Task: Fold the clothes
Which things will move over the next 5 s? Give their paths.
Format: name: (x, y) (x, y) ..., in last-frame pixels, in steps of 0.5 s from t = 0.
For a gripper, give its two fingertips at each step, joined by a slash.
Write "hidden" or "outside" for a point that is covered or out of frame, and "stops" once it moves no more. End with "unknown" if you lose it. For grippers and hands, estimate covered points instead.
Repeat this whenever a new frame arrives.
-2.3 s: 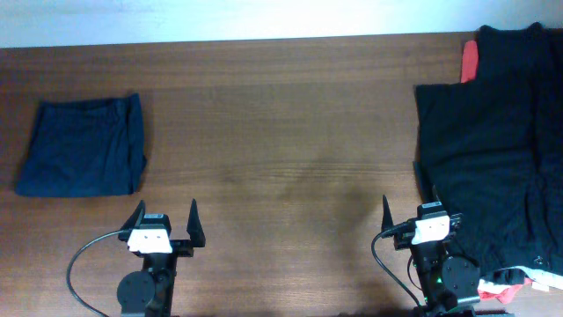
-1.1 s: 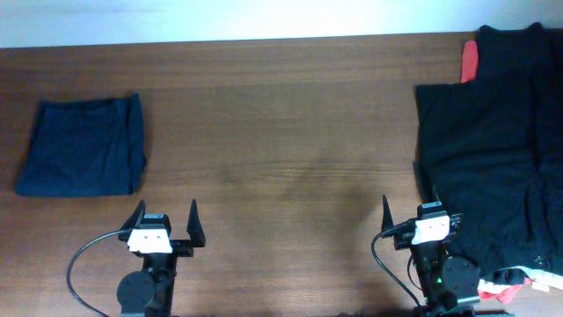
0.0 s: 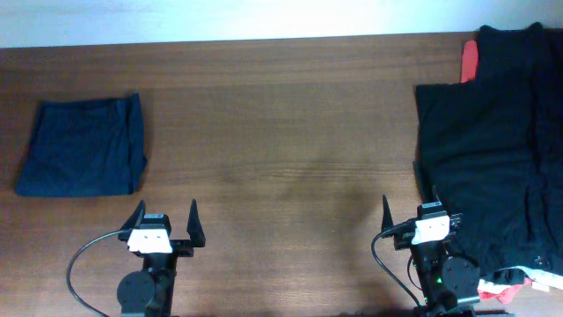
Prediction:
black shorts: (503, 172) (503, 172) (503, 172) (503, 172) (503, 172) (503, 172) (500, 162) (475, 149) (440, 141) stops
robot's left gripper: (145, 203)/(192, 202) (151, 203)/(198, 205) (149, 192)/(196, 194) (153, 179)/(199, 179) (155, 180)/(201, 180) (155, 180)/(201, 180) (156, 180)/(201, 180) (155, 180)/(201, 180) (157, 177)/(202, 177) (201, 173)/(238, 178) (302, 178)/(332, 184)
robot's right gripper: (385, 196)/(432, 187) (386, 196)/(432, 189) (387, 179)/(435, 172) (382, 154)/(425, 148) (402, 123)/(437, 123) (417, 128)/(432, 128) (431, 118)/(432, 118) (363, 49)/(364, 49) (319, 103)/(360, 92) (392, 160)/(437, 162) (434, 166)/(480, 180)

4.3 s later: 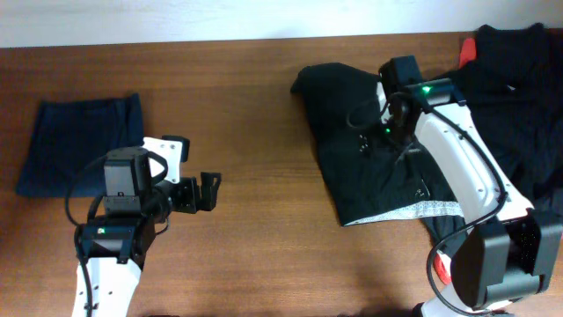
black shorts: (437, 141) (437, 141) (437, 141) (410, 148) (296, 155) (253, 147) (259, 148) (255, 148) stops
dark grey garment: (508, 150) (508, 150) (508, 150) (502, 152) (486, 160) (482, 160) (482, 160) (496, 153) (508, 154) (510, 160) (510, 160)
red garment: (497, 173) (497, 173) (497, 173) (491, 173) (482, 173) (482, 173) (482, 173) (488, 176) (496, 183) (499, 188) (499, 189)
robot's left gripper: (177, 173)/(218, 176) (265, 176)/(297, 182) (330, 209)/(355, 209) (330, 219)/(330, 219) (179, 177)/(179, 177) (119, 141)/(136, 130) (174, 179)/(207, 165) (223, 208)/(252, 204) (228, 223)/(257, 221) stops
robot's right gripper: (367, 152)/(410, 146) (427, 165)/(473, 177) (435, 166)/(481, 181) (435, 166)/(481, 180) (426, 162)/(470, 175) (440, 166)/(445, 168) (404, 186)/(406, 186) (412, 192)/(413, 192) (459, 163)/(478, 179) (376, 154)/(404, 159) (388, 157)/(388, 157)

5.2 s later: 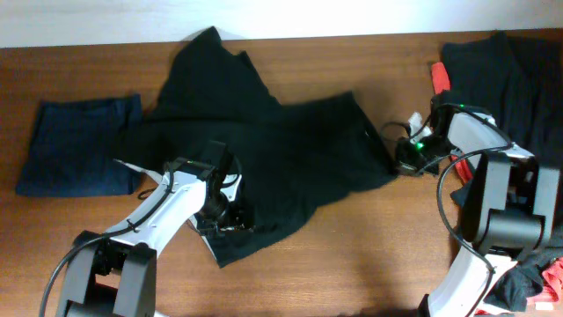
black shorts: (254, 152) (286, 168) (299, 174) (299, 174) (299, 174) (304, 180) (304, 180) (304, 180) (308, 175) (311, 174) (316, 171)
robot's left gripper: (226, 231)/(256, 228) (215, 252)/(245, 248) (210, 202)/(237, 194) (209, 208)/(237, 199) (209, 210)/(237, 201) (209, 210)/(237, 201) (209, 210)/(237, 201) (209, 210)/(237, 201) (209, 210)/(237, 201) (208, 197)/(236, 189) (222, 183)/(226, 182)
robot's right gripper: (394, 174)/(395, 174) (443, 218)/(444, 218) (433, 185)/(453, 194) (351, 88)/(377, 86) (314, 125)/(314, 125) (321, 124)/(341, 123) (346, 80)/(366, 81) (336, 104)/(338, 104) (398, 125)/(406, 128) (424, 131)/(437, 137) (436, 129)/(450, 135)

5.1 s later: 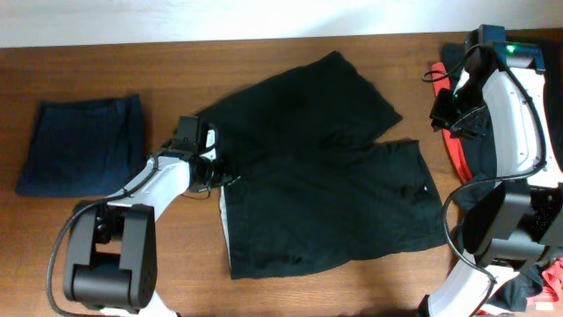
black shorts: (317, 170) (290, 154) (280, 148) (280, 148) (280, 148) (280, 146) (280, 145) (280, 143) (277, 142) (274, 141) (292, 145)
robot's left gripper: (226, 175)/(226, 175) (173, 144)/(208, 131) (160, 200)/(201, 186) (160, 208)/(201, 191) (160, 207)/(201, 190) (162, 212)/(203, 194) (180, 238)/(212, 214) (172, 234)/(195, 211) (180, 224)/(185, 219) (175, 228)/(175, 228) (187, 231)/(187, 231)
robot's right gripper: (436, 130)/(450, 135) (418, 131)/(461, 146) (418, 146)/(456, 173) (373, 222)/(405, 251) (358, 244)/(369, 257) (369, 240)/(369, 241) (377, 215)/(377, 215) (378, 218)/(378, 218) (378, 221)/(379, 221) (388, 216)/(388, 216) (440, 188)/(440, 188)

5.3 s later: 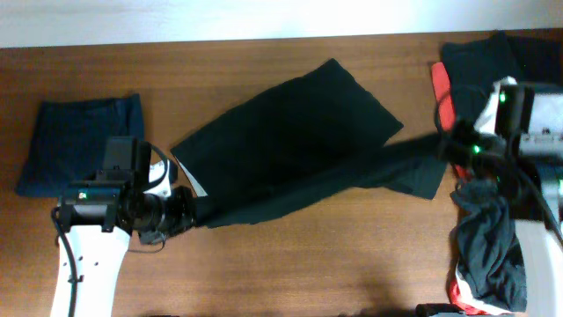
black shorts: (305, 148) (295, 144) (294, 142) (289, 142) (289, 142) (289, 142) (290, 142) (285, 149) (268, 163) (261, 172) (262, 172)
robot's left gripper: (196, 219)/(196, 219) (184, 177)/(184, 177) (186, 170)/(186, 170) (172, 164)/(183, 151) (171, 186)/(194, 163) (175, 182)/(205, 160) (205, 175)/(213, 168) (196, 189)/(196, 189) (181, 173)/(181, 173) stops
robot's right gripper: (449, 132)/(449, 132) (394, 70)/(395, 70) (369, 65)/(369, 65) (336, 60)/(365, 59) (370, 96)/(404, 97) (376, 112)/(411, 113) (376, 116)/(412, 118) (381, 120)/(382, 120) (271, 186)/(271, 186) (248, 212)/(250, 211) (345, 166)/(348, 166)

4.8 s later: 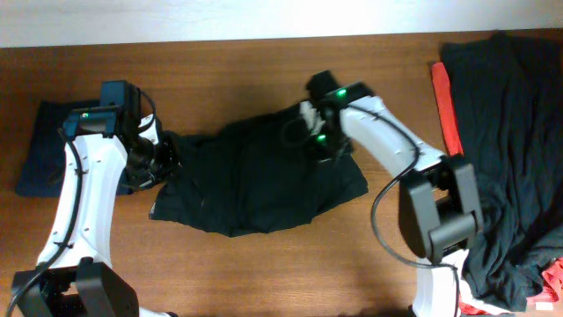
black shorts: (260, 173) (264, 171) (289, 173) (288, 175) (291, 175) (290, 180) (311, 194) (311, 194) (316, 198) (205, 158) (134, 138)
robot's left gripper: (178, 174)/(178, 174) (197, 166)/(198, 166) (280, 153)/(280, 153) (293, 137)/(306, 135) (257, 113)/(272, 111) (240, 153)/(256, 150) (235, 200)/(255, 196) (247, 152)/(280, 153) (288, 178)/(288, 178) (177, 140)/(178, 140) (90, 110)/(91, 110)
robot's right gripper: (314, 163)/(317, 163) (349, 176)/(352, 176) (340, 187)/(341, 187) (351, 193)/(355, 192) (340, 135)/(343, 134) (315, 210)/(318, 210) (368, 168)/(372, 168) (374, 152)/(380, 151) (375, 153)/(381, 152) (402, 154)/(407, 154) (403, 155)/(409, 155)

